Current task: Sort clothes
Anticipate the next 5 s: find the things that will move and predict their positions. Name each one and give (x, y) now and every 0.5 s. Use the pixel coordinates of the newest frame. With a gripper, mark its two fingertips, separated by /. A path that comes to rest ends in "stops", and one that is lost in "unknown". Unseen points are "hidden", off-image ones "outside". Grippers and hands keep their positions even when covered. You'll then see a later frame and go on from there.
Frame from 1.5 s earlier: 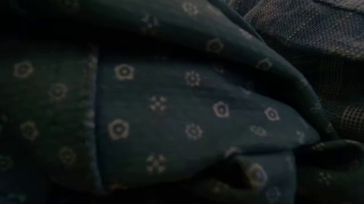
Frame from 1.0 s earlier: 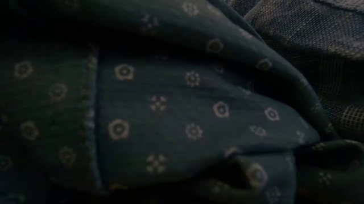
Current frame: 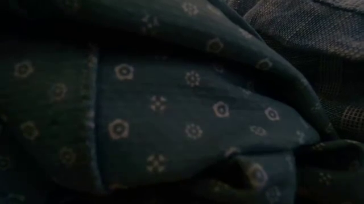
gray plaid cloth: (318, 46) (318, 46) (318, 46) (318, 46) (318, 46) (318, 56) (317, 72) (316, 87) (314, 95) (258, 46) hidden

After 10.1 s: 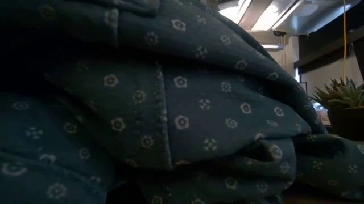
green patterned shirt: (157, 110) (157, 110) (157, 110) (157, 110) (157, 110) (157, 110) (157, 110) (157, 110) (157, 103) (144, 98) (128, 83)

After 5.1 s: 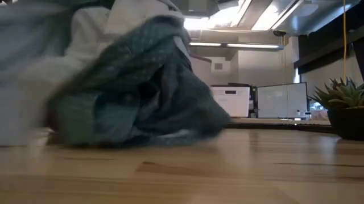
green patterned shirt: (125, 79) (162, 11) (173, 61) (175, 69) (175, 70) (175, 70) (174, 67) (171, 63) (169, 59) (167, 54) (163, 46)
light gray garment: (85, 62) (128, 5) (184, 61) (186, 66) (186, 67) (186, 67) (181, 61) (174, 54) (168, 46) (161, 40) (153, 39)
left gripper: outside outside (111, 6)/(108, 0) (114, 9)/(115, 0) (115, 13)/(116, 3) (115, 14)/(117, 3) (120, 15)/(121, 4) (125, 17)/(128, 5) (131, 18)/(134, 7) (133, 33)/(135, 25) (118, 56)/(124, 51)
right gripper: outside outside outside outside (233, 39)/(235, 35) (239, 87)/(244, 85) (218, 79)/(224, 77) (192, 52)/(197, 52) (165, 26)/(170, 27) (155, 6)/(159, 8) outside

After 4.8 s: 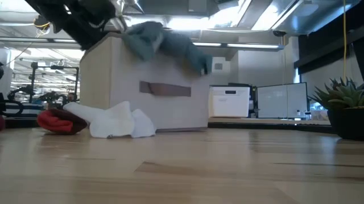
green patterned shirt: (164, 46) (162, 46) (161, 41) (154, 45) (154, 46) (151, 54) stops
light gray garment: (154, 39) (151, 39) (149, 38) (149, 41) (149, 44) hidden hidden hidden hidden hidden hidden
white sock: (114, 121) (114, 121) (114, 121) (114, 121) (114, 121) (114, 121) (114, 121) (114, 121) (119, 122) (128, 108) (123, 43)
left gripper: (117, 57)/(122, 52) (120, 55)/(125, 50) (124, 41)/(130, 35) (136, 2)/(139, 0) (144, 37)/(148, 32) (128, 57)/(134, 52) (121, 39)/(129, 30) (117, 33)/(124, 25) (115, 32)/(122, 27) (115, 33)/(122, 29) (112, 24)/(119, 18)
right gripper: outside outside (176, 27)/(182, 28) (162, 34)/(168, 41) (162, 48)/(171, 54) (155, 9)/(162, 12) (152, 10)/(158, 19) (132, 73)/(142, 75) (123, 122)/(134, 120) (135, 109)/(139, 110) (136, 36)/(143, 39)

